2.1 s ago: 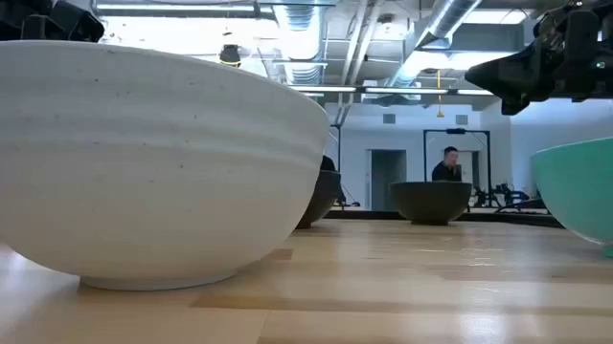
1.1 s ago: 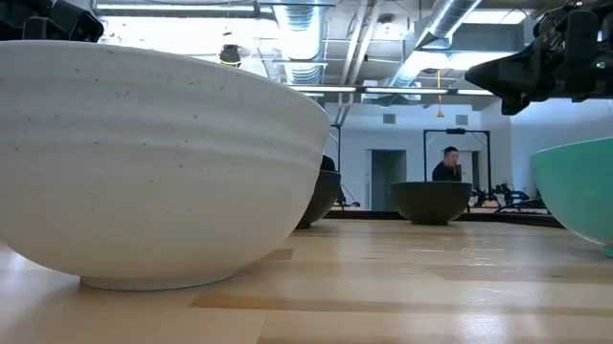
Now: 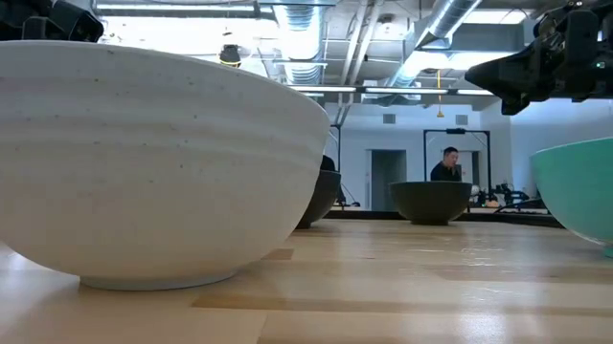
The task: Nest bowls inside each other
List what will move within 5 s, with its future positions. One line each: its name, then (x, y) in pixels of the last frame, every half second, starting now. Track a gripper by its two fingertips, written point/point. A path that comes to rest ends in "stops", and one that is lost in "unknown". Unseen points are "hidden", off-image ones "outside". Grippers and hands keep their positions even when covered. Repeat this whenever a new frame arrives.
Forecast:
robot's left gripper: (163, 84)/(159, 80) (163, 84)/(159, 80) (163, 84)/(159, 80) (163, 84)/(159, 80) (163, 84)/(159, 80) (163, 84)/(159, 80) (163, 84)/(159, 80) (163, 84)/(158, 80) (165, 56)/(161, 50) (163, 4)/outside outside
robot's right gripper: (468, 71)/(465, 77) (468, 71)/(465, 77) (468, 71)/(465, 77) (468, 71)/(465, 77) (468, 71)/(465, 77) (468, 71)/(465, 77) (468, 72)/(465, 77) (469, 69)/(465, 77) (469, 62)/(465, 72) outside outside

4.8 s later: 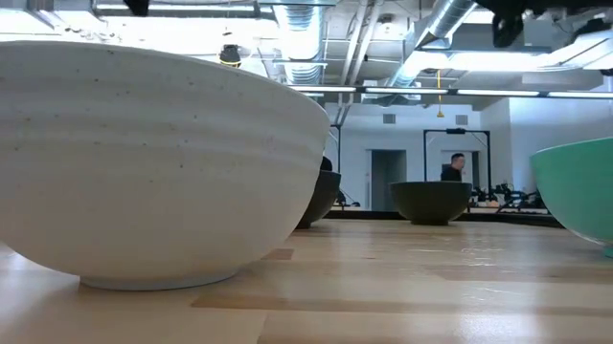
dark gray bowl: (431, 202) (431, 202) (431, 202) (431, 202) (431, 202) (431, 202) (431, 202) (431, 202) (426, 196) (396, 170) (367, 143)
robot's right gripper: outside outside (446, 94)/(448, 98) (439, 152)/(441, 153) (434, 174)/(435, 175) (433, 174)/(433, 174) (431, 173)/(430, 173) (426, 177)/(426, 177) (407, 194)/(407, 193) (410, 195)/(410, 195) (369, 129)/(369, 129)

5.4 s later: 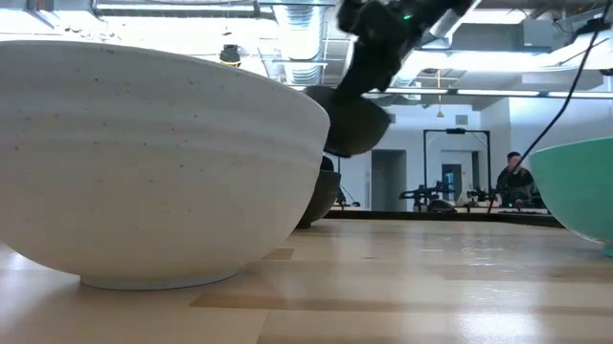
dark gray bowl: (343, 121) (327, 134) (310, 147) (309, 149) (306, 152) (304, 159) (308, 174) (309, 180) stops
dark gray bowl: (288, 199) (291, 198) (293, 198) (293, 198) (296, 198) (303, 198) (308, 198) stops
robot's right gripper: (333, 102)/(333, 102) (285, 113)/(285, 114) (300, 132)/(300, 132) (300, 132)/(300, 132) (296, 130)/(297, 132) (294, 132)/(295, 134) (302, 160)/(303, 161) (315, 147)/(316, 148) (371, 100)/(370, 103) (463, 118)/(461, 122) (572, 122)/(560, 125)

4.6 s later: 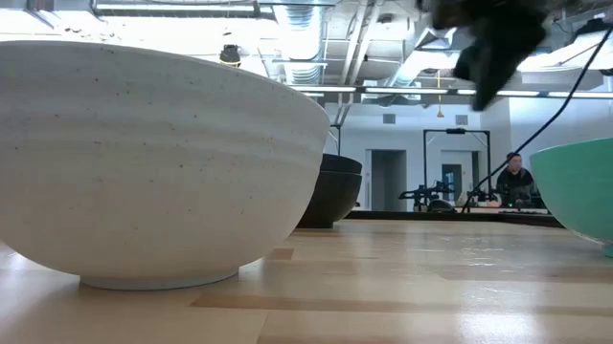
mint green bowl: (611, 194) (611, 194) (611, 194) (611, 193) (594, 187) (502, 156) (409, 125) (330, 112) (314, 154) (313, 167) (313, 168)
robot's right gripper: (483, 107)/(479, 111) (576, 128)/(564, 131) (583, 157)/(570, 159) (585, 171)/(572, 174) (580, 198)/(569, 199) (497, 163)/(497, 163) (379, 71)/(379, 71) (347, 118)/(347, 118) (326, 152)/(326, 152) (324, 156)/(325, 156) (329, 159)/(329, 159)

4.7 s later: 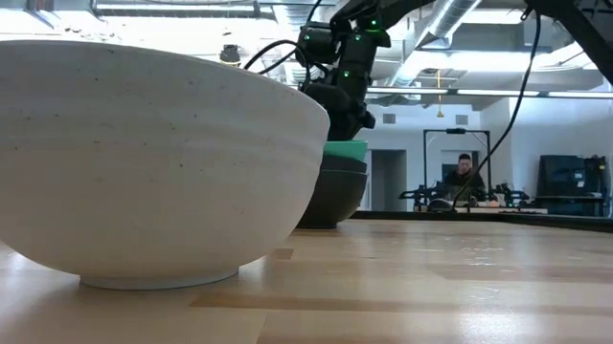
mint green bowl: (315, 167) (312, 168) (309, 168) (311, 160) (313, 155) (313, 156) stops
robot's left gripper: outside outside outside outside outside outside outside outside outside (183, 30)/(184, 26) (191, 96)/(193, 92)
robot's right gripper: (330, 158)/(330, 158) (326, 158)/(328, 158) (322, 154)/(325, 156) (322, 152)/(324, 155) (323, 153)/(323, 154) (319, 159)/(320, 160) (320, 156)/(320, 158) (319, 142)/(321, 147) (317, 66)/(317, 73) outside outside

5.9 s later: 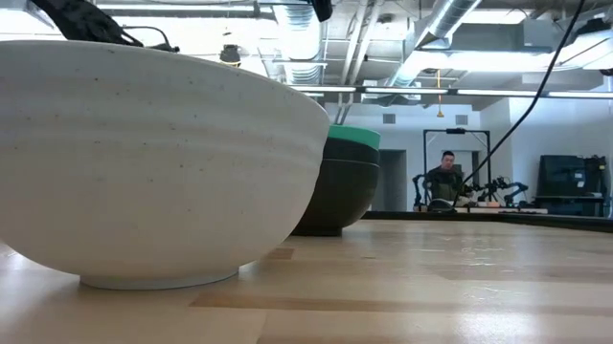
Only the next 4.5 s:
robot's left gripper: (183, 168)/(186, 165) (197, 172)/(199, 169) (187, 158)/(189, 154) (176, 164)/(179, 161) (176, 171)/(179, 168) (180, 189)/(182, 188) (186, 163)/(186, 163) (190, 116)/(190, 116) (200, 93)/(200, 93) (220, 72)/(220, 72)
robot's right gripper: outside outside outside outside outside outside (267, 8)/(270, 16) outside outside outside

